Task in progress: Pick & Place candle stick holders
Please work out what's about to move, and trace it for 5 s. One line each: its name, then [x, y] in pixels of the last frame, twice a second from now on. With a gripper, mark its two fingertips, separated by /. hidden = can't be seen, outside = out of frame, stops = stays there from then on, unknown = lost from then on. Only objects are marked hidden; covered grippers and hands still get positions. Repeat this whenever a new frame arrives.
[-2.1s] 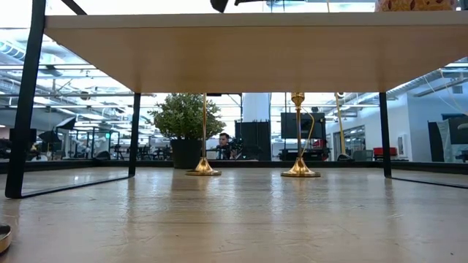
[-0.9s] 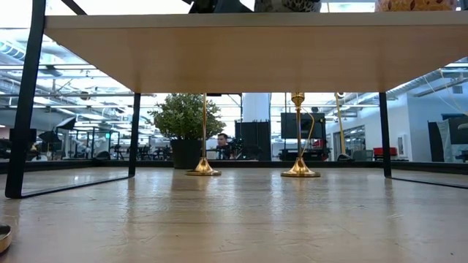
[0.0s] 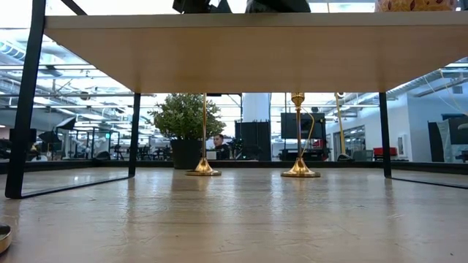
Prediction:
gray patterned glass candle holder: [279, 3] [273, 4] [264, 4] stops
left gripper: [263, 16]/[303, 12] [252, 18]/[269, 12] [240, 17]/[254, 12] [236, 16]/[249, 12] [234, 16]/[247, 12] outside outside [227, 15]/[235, 10] [228, 15]/[236, 10] stops

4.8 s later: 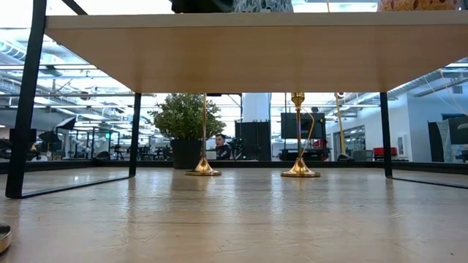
left gripper: [231, 15]/[238, 10] [231, 15]/[238, 10] [231, 15]/[238, 10] [232, 15]/[239, 10] [233, 15]/[240, 10] [193, 13]/[204, 8] outside outside outside outside outside

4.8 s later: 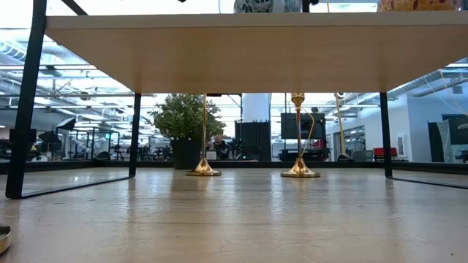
slender gold candlestick holder: [204, 133] [204, 133] [204, 133] [204, 133] [204, 133] [204, 133] [204, 133] [204, 133] [204, 133] [205, 129] [223, 107]
right gripper: outside [252, 29]/[282, 29] [240, 37]/[269, 37] [221, 49]/[250, 49] [213, 57]/[240, 57] [205, 64]/[230, 64] [202, 70]/[223, 70] [199, 76]/[215, 76] [201, 76]/[211, 76] [206, 73]/[213, 73] [227, 52]/[234, 52]

